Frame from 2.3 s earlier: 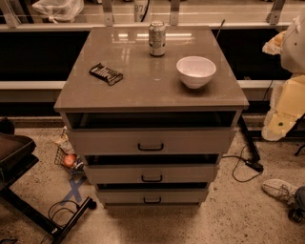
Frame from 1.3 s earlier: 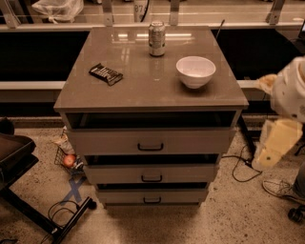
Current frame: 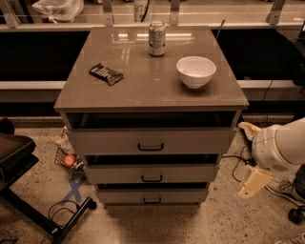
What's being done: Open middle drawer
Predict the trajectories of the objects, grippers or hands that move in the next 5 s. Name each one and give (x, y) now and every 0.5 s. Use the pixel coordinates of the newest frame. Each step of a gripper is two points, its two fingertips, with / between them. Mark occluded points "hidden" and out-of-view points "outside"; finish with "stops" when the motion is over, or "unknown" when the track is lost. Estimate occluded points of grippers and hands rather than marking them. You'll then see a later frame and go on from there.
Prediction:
robot gripper: (240, 125)/(241, 196) (225, 142)/(222, 210) (210, 160)/(203, 225) (197, 160)/(189, 221) (192, 158)/(184, 214) (193, 162)/(185, 218) (193, 166)/(187, 221) (191, 163)/(189, 215) (190, 158)/(191, 207) (191, 159)/(193, 199) (193, 163)/(194, 191)

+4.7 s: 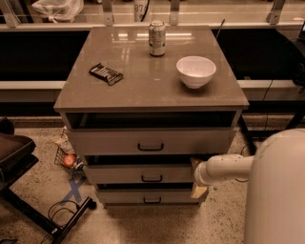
grey drawer with black handle: (152, 170) (152, 172) (152, 174) (152, 178) (152, 178) (152, 178) (152, 178) (152, 178) (152, 178) (152, 179) (152, 182)
robot gripper: (192, 159)/(193, 197) (194, 165)/(195, 188) (196, 171)/(196, 180) (197, 176)/(198, 187) (197, 176)/(198, 187) (197, 173)/(197, 190) (196, 170)/(197, 193) (198, 161)/(199, 203) (198, 163)/(198, 202) (197, 173)/(197, 195) (199, 183)/(199, 196)

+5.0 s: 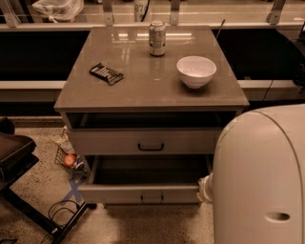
grey drawer with black handle: (152, 182) (152, 185) (152, 185) (152, 189) (152, 193) stops
robot gripper: (199, 183)/(199, 196) (200, 189)/(200, 201) (201, 190)/(201, 202) (202, 196)/(202, 208) (203, 203)/(203, 215) (204, 207)/(204, 219) (204, 206)/(204, 220) (207, 195)/(206, 236) (207, 189)/(206, 239) (206, 184)/(206, 239) (203, 187)/(204, 228)

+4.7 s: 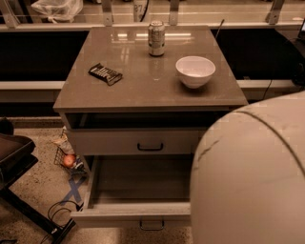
robot gripper: (205, 183)/(205, 236) (202, 188)/(203, 224) (197, 188)/(199, 212) (192, 185)/(193, 200) (187, 183)/(188, 192) (186, 184)/(187, 190) (188, 191)/(190, 195) (190, 202)/(192, 206) (192, 207)/(194, 212) (193, 210)/(195, 215) (192, 204)/(194, 216)

